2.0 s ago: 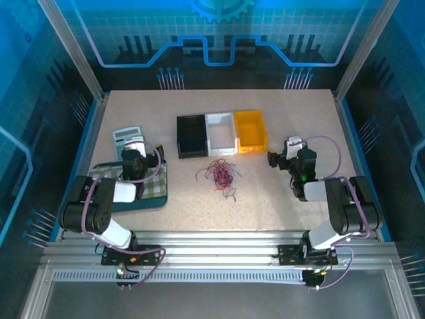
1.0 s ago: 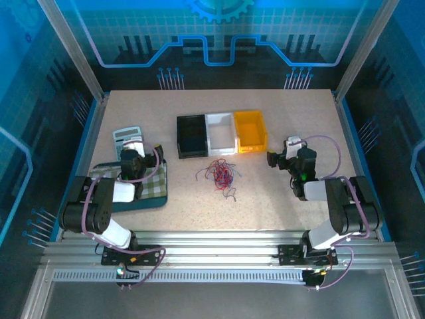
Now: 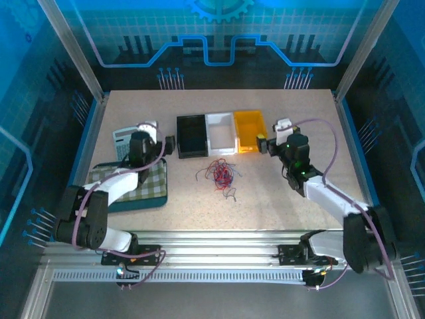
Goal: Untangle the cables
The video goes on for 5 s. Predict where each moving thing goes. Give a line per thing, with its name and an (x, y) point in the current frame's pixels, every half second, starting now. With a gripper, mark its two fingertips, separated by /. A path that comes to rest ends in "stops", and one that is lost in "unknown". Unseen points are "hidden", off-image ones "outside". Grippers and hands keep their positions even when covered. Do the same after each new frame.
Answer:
tangled cable bundle: (222, 175) (222, 175) (222, 175) (222, 176) (222, 177) (225, 177) (230, 167) (232, 166) (232, 167) (234, 165) (231, 169)
red cable: (220, 171) (220, 171) (220, 171) (220, 171) (220, 172) (221, 170) (227, 156) (232, 153) (232, 152) (244, 142) (253, 124)
red cable: (222, 174) (222, 174) (222, 174) (222, 174) (222, 175) (224, 175) (230, 165) (232, 165) (232, 165) (234, 164) (231, 167)
red cable: (222, 179) (222, 179) (222, 179) (222, 180) (222, 180) (224, 180) (228, 169) (230, 169) (231, 169) (232, 168) (230, 171)
robot's left gripper: (146, 136)/(169, 137) (197, 154)/(218, 158) (182, 162)/(203, 157) (177, 168)/(198, 161) (177, 168)/(198, 161) (180, 168)/(201, 163) (198, 168)/(216, 167) (208, 161)/(223, 160) (216, 166)/(223, 166) (219, 165)/(219, 165) (215, 166)/(215, 166)
robot's right gripper: (262, 135)/(286, 128) (232, 160)/(250, 153) (222, 168)/(233, 162) (213, 165)/(221, 160) (212, 165)/(218, 161) (215, 158)/(215, 158) (228, 145)/(228, 145) (236, 143)/(236, 143) (236, 141)/(236, 141) (253, 128)/(253, 128) (270, 104)/(270, 104)

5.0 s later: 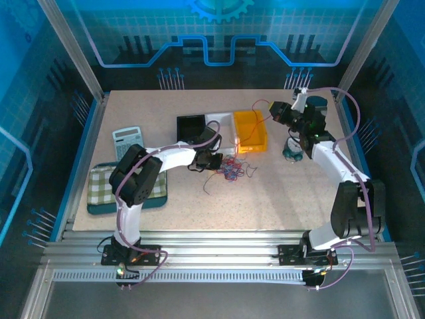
tangled cable bundle: (231, 169) (225, 174) (224, 175) (224, 175) (224, 175) (224, 175) (224, 176) (224, 177) stops
red cable: (253, 124) (258, 111) (253, 110) (250, 119) (251, 129) (250, 135) stops
red cable: (231, 167) (225, 172) (224, 173) (224, 173) (224, 173) (224, 173) (224, 174) (224, 175) (224, 177) stops
red cable: (230, 171) (225, 177) (223, 180) (223, 180) (223, 180) (223, 180) (223, 180) (223, 181) stops
robot's right gripper: (270, 105)/(270, 105) (273, 86)/(273, 86) (256, 95)/(256, 95) (254, 104)/(254, 104) (251, 118)/(251, 118) (249, 127)/(251, 127) (247, 117)/(258, 117) (226, 161)/(235, 158) (221, 166)/(227, 164) (219, 169)/(223, 167) (218, 171)/(223, 169)

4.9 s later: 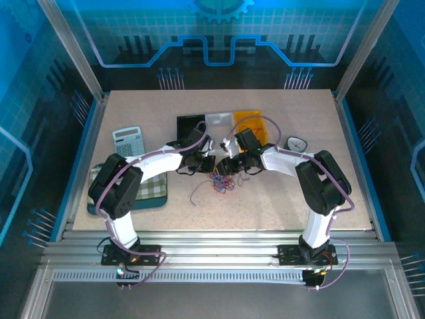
tangled cable bundle: (222, 180) (224, 179) (226, 176) (229, 172) (230, 171) (230, 172) (230, 172) (230, 173) (230, 173) (241, 165) (243, 163)
red cable: (222, 179) (224, 178) (227, 174) (230, 170) (232, 168) (232, 169) (232, 169) (233, 169) (237, 167) (245, 160) (246, 158)
red cable: (222, 184) (223, 183) (226, 180) (229, 176) (230, 174) (230, 175) (230, 175) (230, 175) (229, 176) (239, 169) (242, 167)
robot's left gripper: (211, 168)/(211, 168) (213, 167)/(213, 167) (209, 165)/(216, 166) (205, 165)/(217, 165) (216, 165)/(228, 165) (212, 165)/(224, 164) (214, 163)/(225, 161) (224, 161)/(226, 161) (223, 164)/(224, 164) (208, 168)/(214, 168) (218, 168)/(233, 170)
robot's right gripper: (218, 170)/(223, 168) (219, 170)/(224, 168) (221, 166)/(221, 166) (231, 159)/(231, 159) (230, 158)/(230, 158) (230, 158)/(230, 158) (230, 158)/(230, 158) (231, 156)/(232, 156) (246, 155)/(246, 155) (259, 148)/(259, 148) (254, 148)/(254, 148)

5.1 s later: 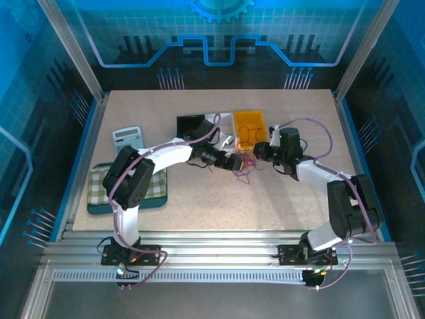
tangled cable bundle: (243, 163) (245, 162) (240, 161) (224, 163) (211, 165) (201, 165) (198, 164) (213, 165) (207, 160) (183, 152) (181, 153)
red cable: (250, 135) (250, 134) (250, 132) (250, 131) (250, 131) (250, 131) (250, 131) (259, 118) (262, 113) stops
red cable: (246, 158) (249, 157) (250, 155) (249, 150) (255, 147) (264, 155) (271, 153) (248, 162) (253, 152) (282, 156) (283, 152)
red cable: (242, 167) (244, 166) (239, 168) (221, 169) (206, 169) (197, 171) (194, 171) (209, 171) (200, 168) (176, 159) (175, 162)
black bin: (192, 136) (192, 136) (193, 136) (193, 136) (193, 136) (193, 136) (193, 136) (207, 133) (213, 132) stops
white bin: (221, 134) (221, 134) (222, 133) (222, 132) (222, 132) (222, 132) (222, 132) (233, 125) (238, 122) stops
yellow bin: (250, 132) (250, 131) (250, 129) (250, 128) (250, 128) (250, 128) (250, 128) (258, 115) (262, 110) stops
robot's left gripper: (224, 164)/(240, 167) (229, 164)/(244, 171) (235, 164)/(235, 164) (211, 175)/(212, 175) (187, 172)/(188, 172) (172, 174)/(173, 174) (173, 173)/(173, 173) (202, 169)/(202, 169) (188, 166)/(188, 166) (155, 154)/(155, 154) (173, 158)/(173, 158)
robot's right gripper: (254, 148)/(254, 148) (255, 146)/(255, 146) (260, 145)/(260, 145) (272, 141)/(272, 141) (290, 139)/(290, 139) (315, 154)/(315, 154) (314, 145)/(314, 145) (256, 151)/(256, 151) (277, 139)/(277, 139) (322, 156)/(322, 156) (312, 152)/(313, 152)

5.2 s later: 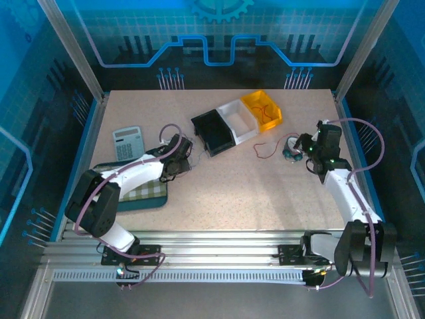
tangled cable bundle: (186, 156) (209, 177) (212, 182) stops
red cable: (262, 113) (262, 113) (262, 113) (264, 120) (266, 127) (267, 133) stops
red cable: (276, 146) (271, 146) (271, 146) (267, 148) (263, 150) (258, 121) (284, 118) (269, 129) stops
red cable: (181, 165) (208, 188) (211, 193) stops
white bin: (238, 122) (238, 122) (238, 122) (238, 125) (238, 129) (238, 132) stops
yellow bin: (262, 110) (262, 110) (262, 110) (264, 117) (266, 124) (268, 129) stops
robot's left gripper: (177, 166)/(178, 166) (199, 184)/(203, 184) (188, 146)/(207, 144) (193, 144)/(206, 140) (196, 137)/(198, 136) (195, 137)/(196, 137) (194, 138)/(196, 138) (194, 138)/(196, 138) (195, 138)/(196, 138) stops
robot's right gripper: (301, 139)/(301, 139) (298, 139)/(298, 139) (298, 139)/(298, 139) (292, 139)/(293, 139) (288, 137)/(288, 138) (289, 112)/(289, 112) (299, 110)/(300, 110) (283, 115)/(283, 115) (268, 123)/(268, 123) (262, 127)/(263, 127) (262, 118)/(271, 119)

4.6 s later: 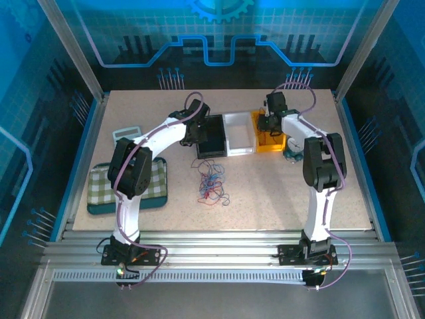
red cable: (211, 193) (211, 193) (211, 193) (211, 193) (211, 193) (212, 191) (213, 190) (215, 190) (223, 187) (249, 176) (269, 167)
robot's left gripper: (196, 139)/(198, 139) (198, 140)/(199, 140) (198, 140)/(199, 140) (188, 140)/(207, 139) (191, 175)/(211, 177) (211, 181)/(212, 181) (213, 180)/(214, 180) (213, 180)/(213, 180) (213, 179)/(213, 179) (210, 179)/(210, 179) (185, 177)/(186, 177)
robot's right gripper: (261, 125)/(266, 125) (263, 117)/(273, 118) (266, 118)/(277, 119) (215, 175)/(221, 168) (232, 170)/(240, 166) (229, 171)/(237, 167) (223, 184)/(226, 181) (223, 186)/(225, 184) (228, 180)/(228, 180) (266, 168)/(266, 168) (291, 165)/(291, 165)

